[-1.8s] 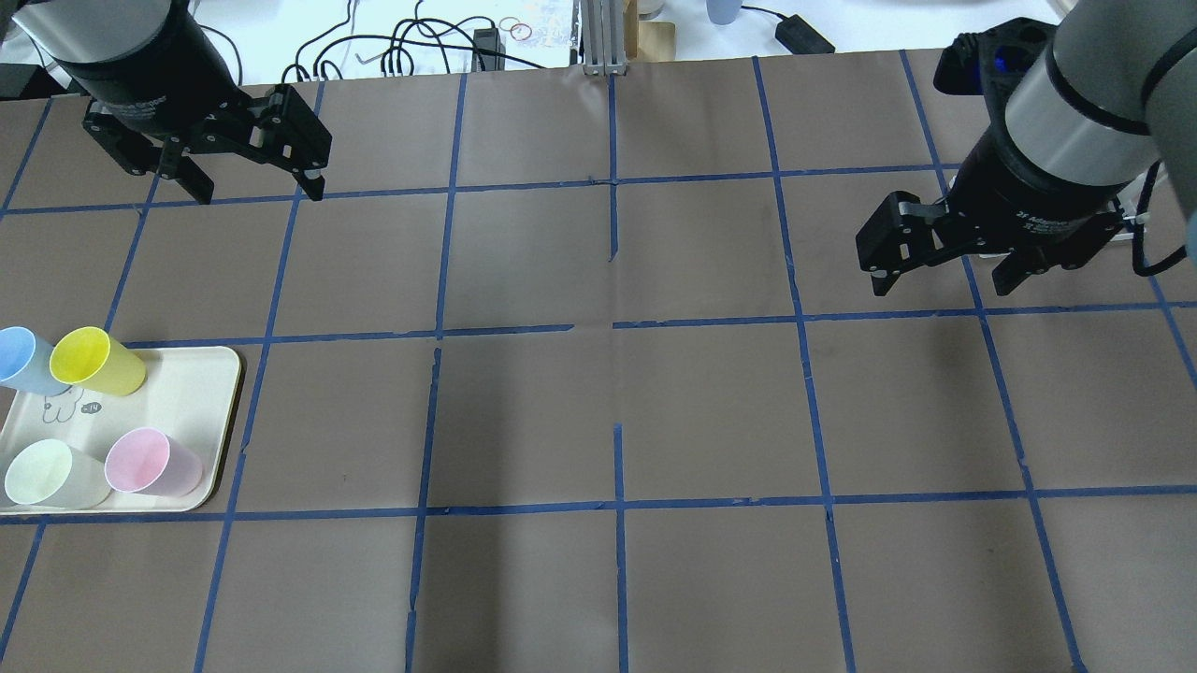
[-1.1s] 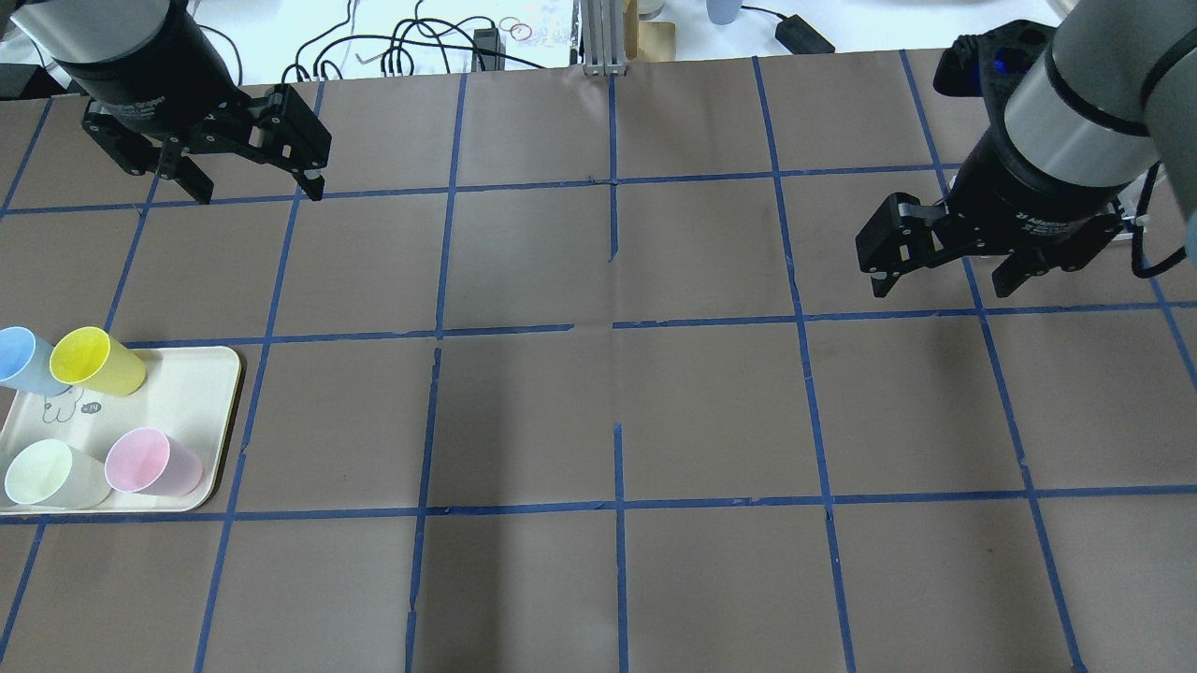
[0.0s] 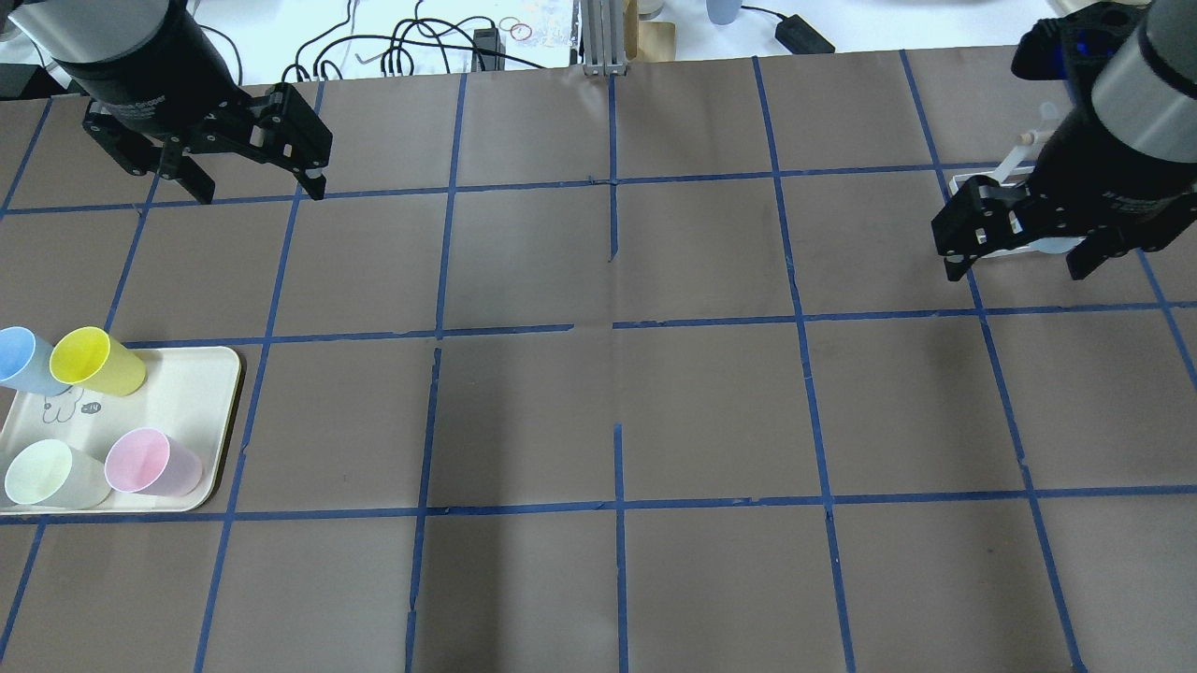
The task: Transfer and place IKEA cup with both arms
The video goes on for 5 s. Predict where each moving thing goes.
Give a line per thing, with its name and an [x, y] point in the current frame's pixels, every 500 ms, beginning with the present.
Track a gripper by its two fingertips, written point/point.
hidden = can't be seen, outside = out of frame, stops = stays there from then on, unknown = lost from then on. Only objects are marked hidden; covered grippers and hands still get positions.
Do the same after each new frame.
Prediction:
robot's right gripper: [957, 270]/[1071, 269] [1037, 257]/[1147, 254] [1040, 223]/[1137, 209] [1072, 220]/[1154, 201] [1071, 205]/[1146, 180] [1058, 206]/[1128, 181] [1053, 204]/[1121, 180] [1047, 209]/[1114, 186] [1044, 213]/[1107, 191] [1051, 209]/[1098, 193] [1061, 198]/[1109, 181]

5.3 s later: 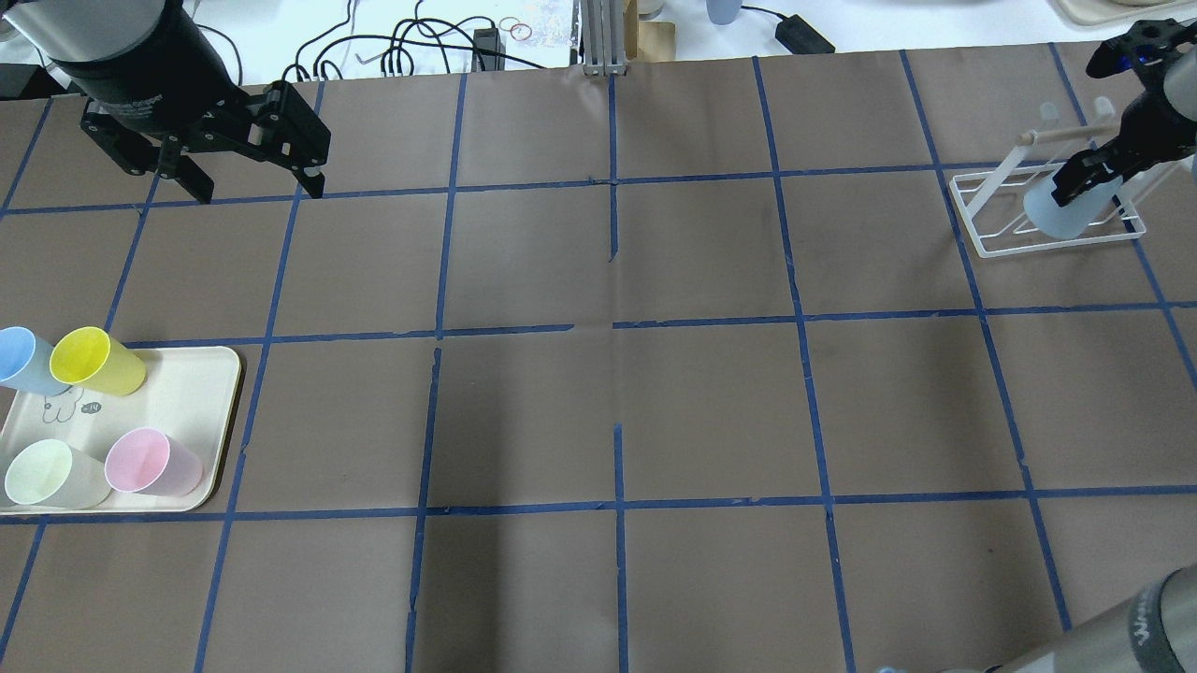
light blue cup: [1070, 202] [1097, 190] [1118, 180] [1029, 192] [917, 198] [769, 193] [609, 167] [575, 117] [566, 89] stops
robot's left gripper: [209, 198]/[313, 192] [208, 197]/[312, 192] [207, 197]/[311, 191] [206, 197]/[310, 191] [231, 215]/[328, 200] [243, 272]/[303, 224] [356, 262]/[370, 185] [466, 247]/[472, 161] [516, 229]/[519, 139] [517, 219]/[518, 126] [522, 210]/[520, 114]
robot's right gripper: [1068, 194]/[1117, 176] [1096, 181]/[1150, 162] [1122, 171]/[1182, 149] [1024, 179]/[1082, 168] [866, 185]/[927, 186] [700, 182]/[758, 205] [584, 124]/[632, 178] [578, 63]/[597, 144] [583, 51]/[587, 136] stops

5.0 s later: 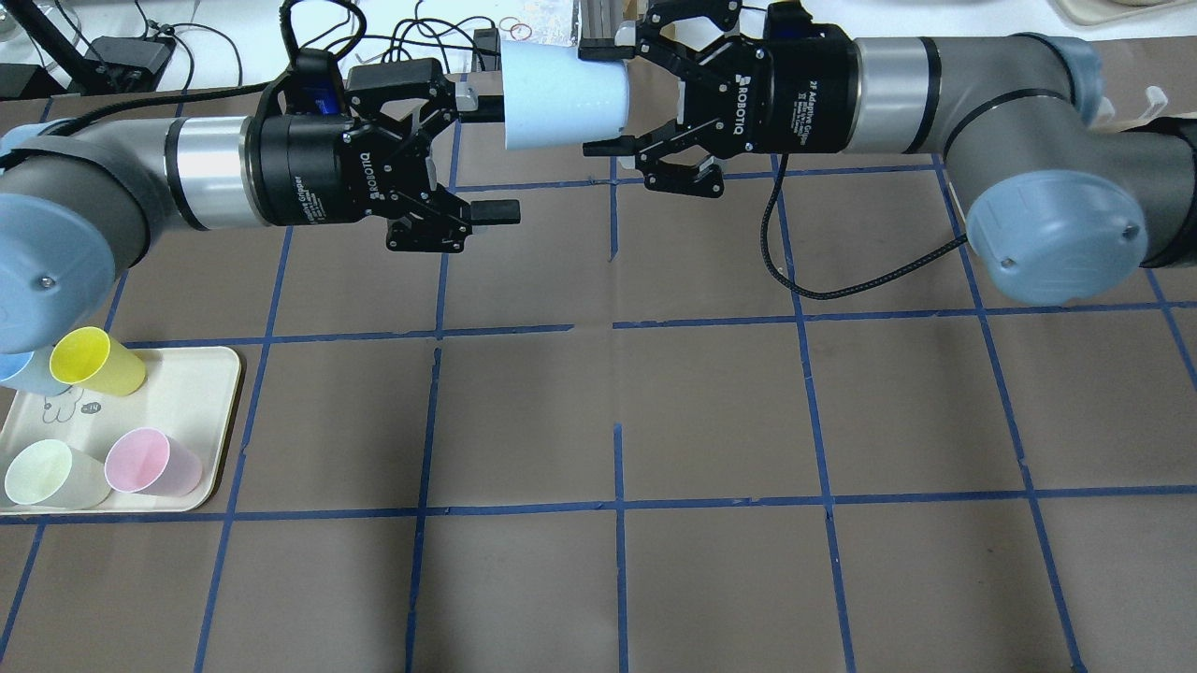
light blue cup: [565, 95] [563, 96] [561, 97] [559, 97] [559, 97] [559, 97] [558, 97] [541, 109] [367, 212] [247, 286] [223, 310]
robot's left gripper: [522, 209]/[520, 113] [522, 202]/[519, 104] [533, 198]/[533, 100] [551, 180]/[553, 115] [554, 150]/[555, 134] [551, 141]/[551, 135] [550, 141]/[550, 137] [499, 184]/[500, 181] [349, 267]/[351, 265] [187, 304]/[190, 304] [151, 336]/[154, 336]
robot's right gripper: [577, 58]/[582, 143] [576, 58]/[581, 144] [575, 58]/[580, 145] [572, 60]/[578, 147] [573, 62]/[578, 148] [573, 62]/[579, 150] [599, 34]/[602, 155] outside/[713, 109] [763, 63]/[787, 164] [794, 169]/[861, 238] [866, 240]/[966, 259]

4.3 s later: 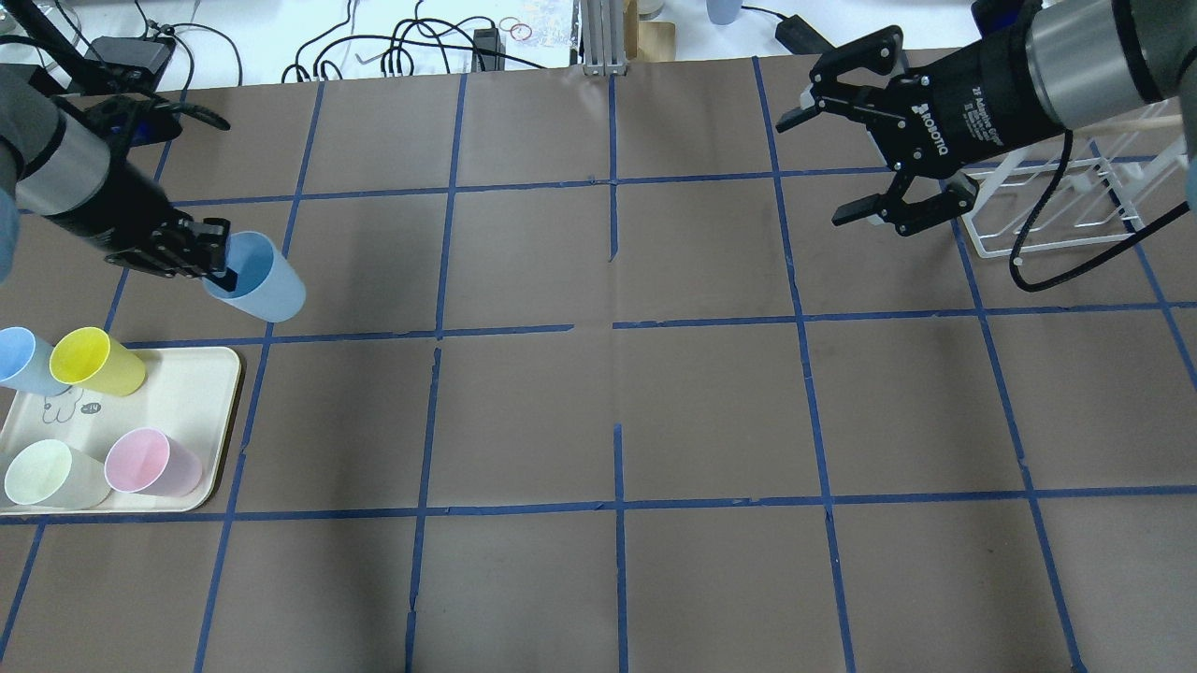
light blue cup: [256, 277] [232, 301] [207, 325] [183, 350] [185, 355] stops
robot's left gripper: [232, 290]/[236, 289] [160, 328]/[162, 328] [145, 352]/[147, 352] [148, 361]/[150, 361] [152, 364]/[154, 364] [154, 367]/[156, 367] [153, 368]/[166, 369] [131, 360]/[170, 361] [114, 312]/[157, 312] [199, 234]/[265, 233] [245, 244]/[339, 242]
robot's right gripper: [781, 128]/[832, 212] [842, 222]/[933, 259] [880, 269]/[986, 278] [849, 290]/[954, 293] [852, 291]/[956, 294] [856, 305]/[961, 307] [855, 307]/[960, 310] [858, 305]/[964, 308] [857, 304]/[963, 308] [854, 281]/[959, 284] [851, 273]/[956, 276]

